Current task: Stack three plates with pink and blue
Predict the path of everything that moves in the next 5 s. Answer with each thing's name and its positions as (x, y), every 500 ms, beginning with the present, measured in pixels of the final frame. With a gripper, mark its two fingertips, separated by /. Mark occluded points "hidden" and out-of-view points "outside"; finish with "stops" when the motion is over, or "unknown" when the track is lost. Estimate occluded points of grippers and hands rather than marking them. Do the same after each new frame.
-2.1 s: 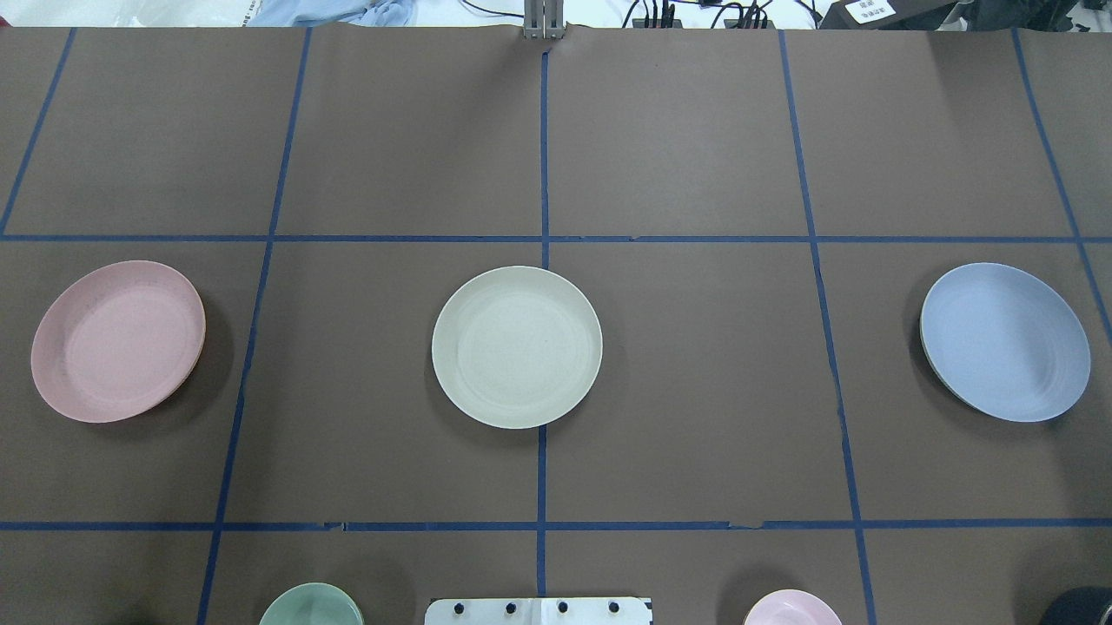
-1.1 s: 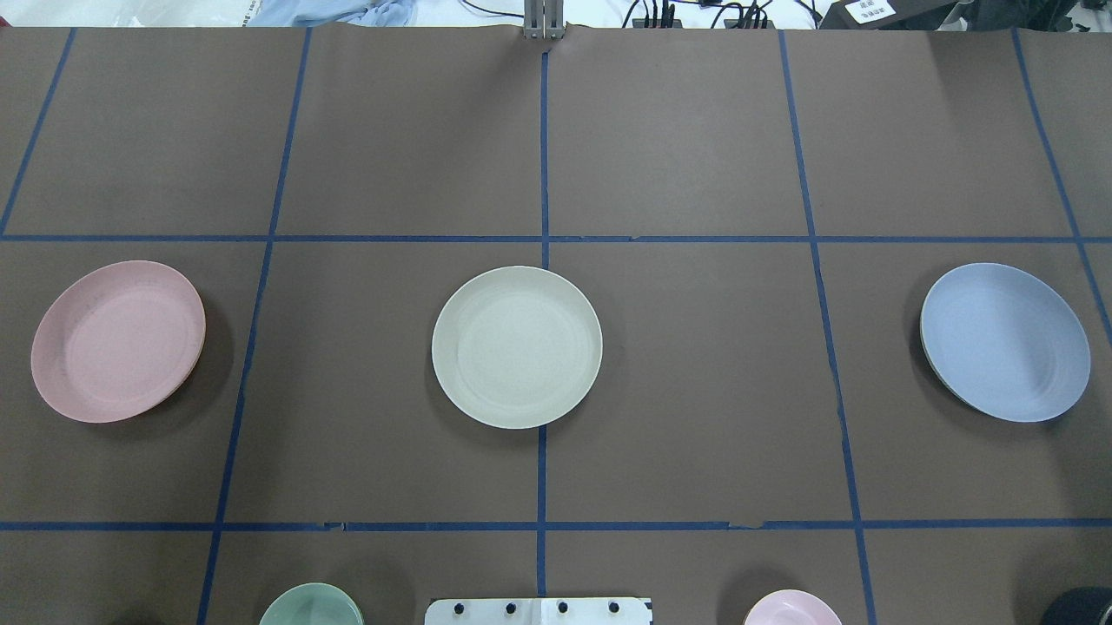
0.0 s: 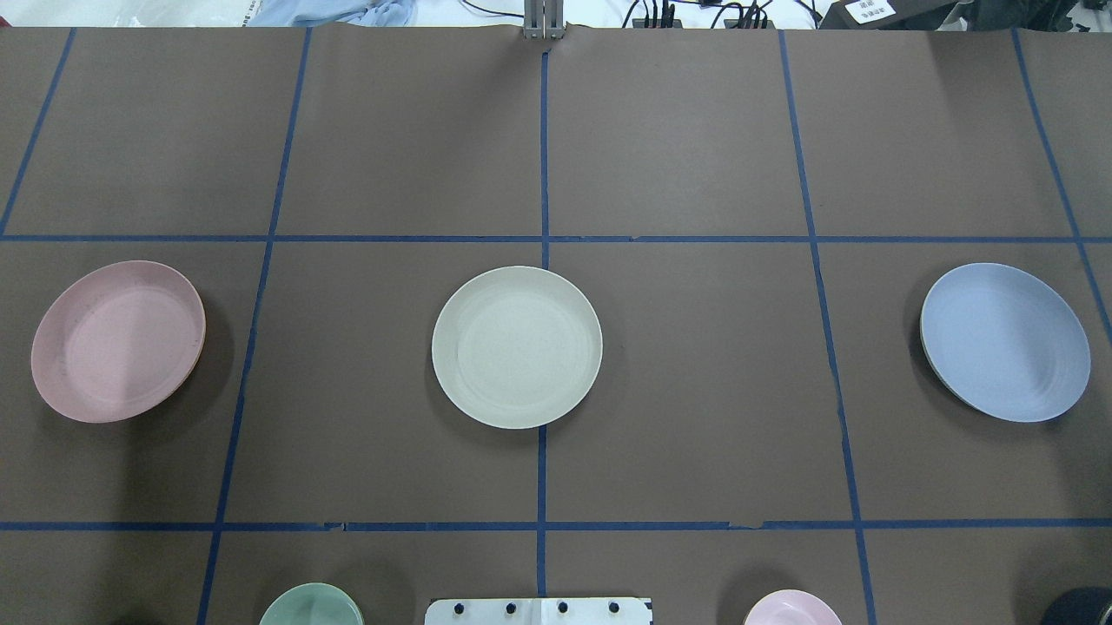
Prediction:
pink plate: (118, 340) (118, 340) (118, 340) (125, 350) (126, 337) (176, 282) (262, 249) (319, 249) (376, 255) (421, 275) (480, 309)
light blue plate: (1004, 342) (1004, 342) (1004, 342) (1004, 342) (1004, 342) (1004, 342) (1004, 342) (1005, 343) (1008, 345) (987, 339) (981, 301)
robot's left gripper: outside outside/(51, 322) (32, 347)/(70, 344) (47, 348)/(50, 348) (33, 340)/(35, 339) (76, 279)/(77, 279) (182, 273)/(184, 272) (234, 271)/(236, 270) (291, 277)/(293, 276) (343, 301)/(345, 300) (413, 337)/(415, 336)
robot's right gripper: outside outside outside outside outside outside (1069, 318)/outside (1062, 334)/outside (1078, 336)/(1080, 336) (1065, 322)/(1068, 322) (1061, 286)/(1063, 286)

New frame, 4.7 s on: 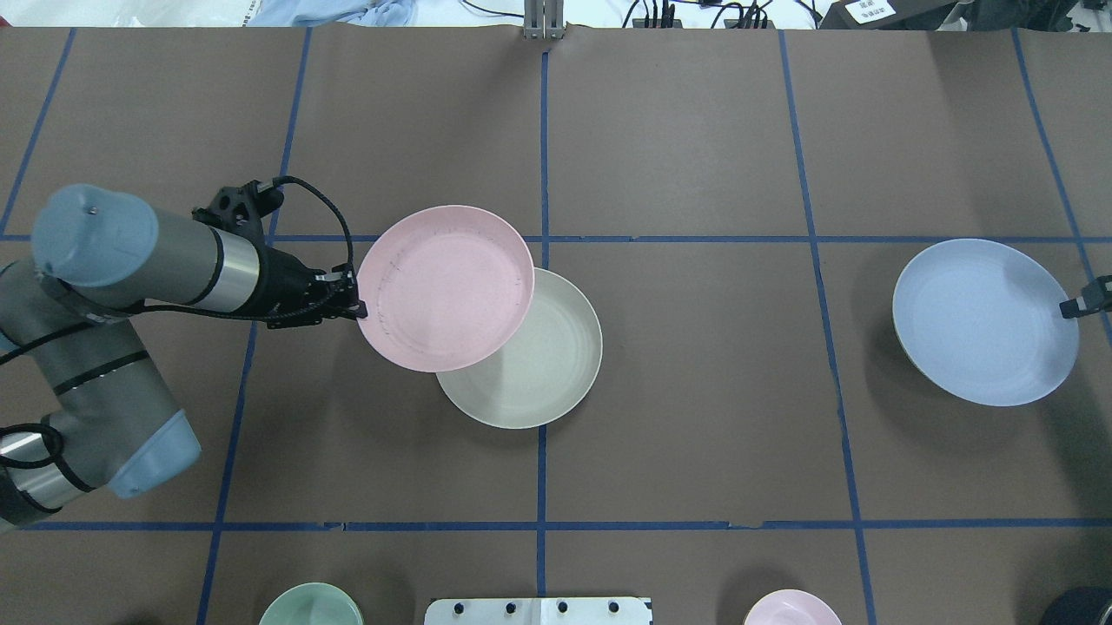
pink plate: (447, 288) (498, 320) (517, 342) (516, 345) (516, 345) (516, 345) (516, 345) (516, 345) hidden hidden hidden
light blue plate: (985, 321) (979, 291) (954, 242) (832, 209) (719, 224) (632, 265) (545, 306) (514, 326) (515, 339) stops
robot's left gripper: (371, 316)/(373, 315) (428, 345)/(429, 344) (401, 342)/(434, 330) (322, 326)/(385, 311) (226, 274)/(293, 271) (82, 214)/(154, 225) (59, 208)/(132, 221) (57, 208)/(130, 221) (57, 209)/(129, 222) (52, 206)/(125, 219) outside/(28, 183)
robot's right gripper: (1063, 306)/(1066, 306) (1058, 279)/(1059, 279) (1037, 247)/(1039, 248) (925, 206)/(927, 207) (768, 228)/(771, 229) (663, 270)/(666, 271) (616, 315)/(618, 316) (601, 332)/(603, 333) (593, 333)/(597, 333) (605, 303)/(639, 310) (726, 234)/(795, 238)

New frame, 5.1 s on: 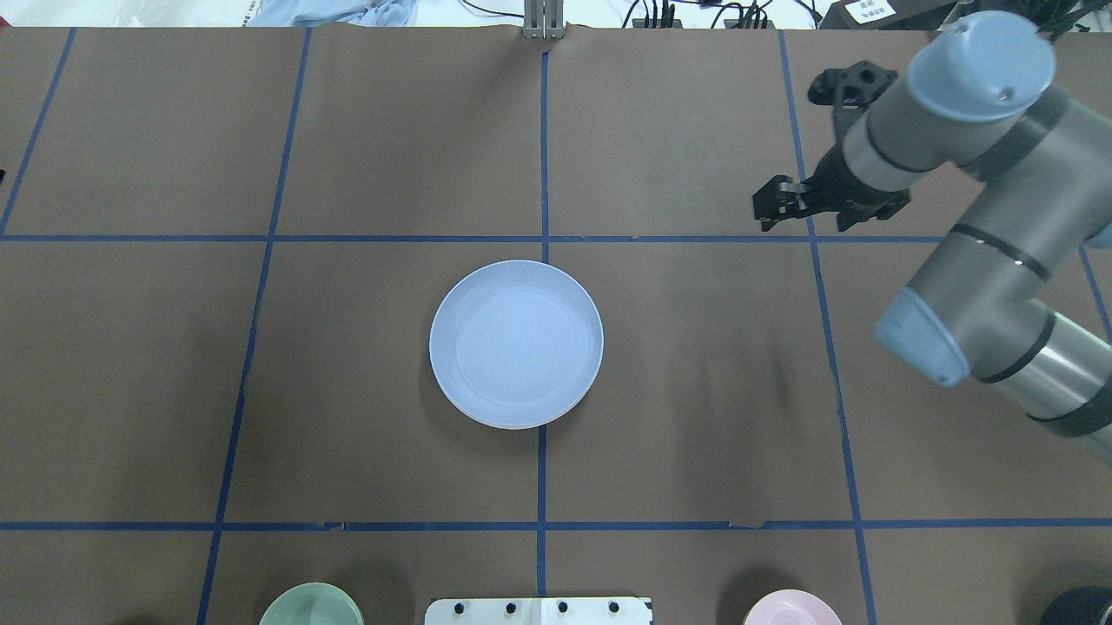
robot's right gripper: (768, 226)/(838, 226) (988, 233)/(1057, 218) (1074, 262)/outside outside outside outside outside stops

